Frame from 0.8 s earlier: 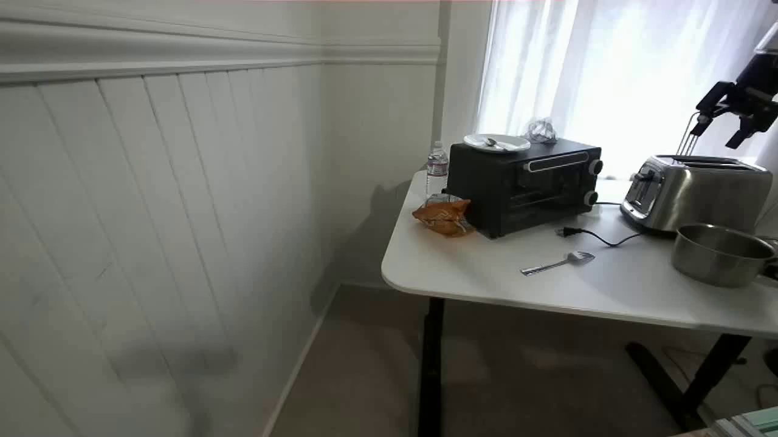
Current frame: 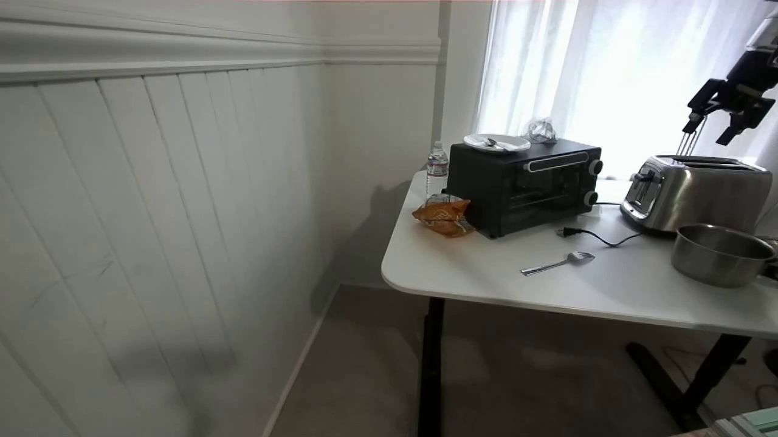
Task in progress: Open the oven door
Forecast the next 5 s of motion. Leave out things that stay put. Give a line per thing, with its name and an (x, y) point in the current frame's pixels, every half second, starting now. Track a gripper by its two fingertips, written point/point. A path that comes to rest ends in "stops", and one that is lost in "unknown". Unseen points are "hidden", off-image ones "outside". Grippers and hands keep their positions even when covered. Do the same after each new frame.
gripper: (723, 144)/(690, 134) (701, 119)/(670, 111) (682, 114)/(650, 106) (648, 111)/(616, 105) (651, 112)/(618, 105) (617, 123)/(586, 118) (588, 136)/(566, 135) (571, 142)/(565, 142) (563, 149)/(563, 149) stops

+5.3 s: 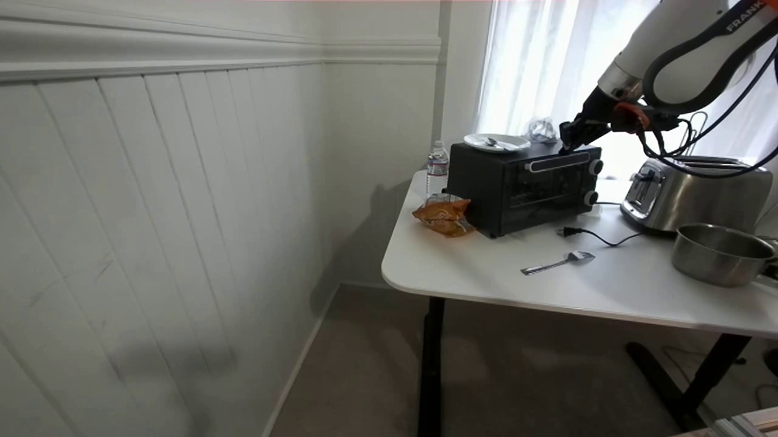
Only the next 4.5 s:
toaster oven glass door: (548, 191) (551, 192) (554, 195) (558, 200) (562, 205) (566, 216) (570, 227) (573, 235) stops
gripper: (562, 156)/(562, 156) (575, 162)/(575, 162) (586, 168)/(586, 168) (594, 173)/(594, 173) (607, 183)/(607, 183) (639, 206)/(639, 206) (650, 215)/(650, 215) (633, 192)/(632, 192) (644, 149)/(625, 148) (668, 95)/(635, 89)

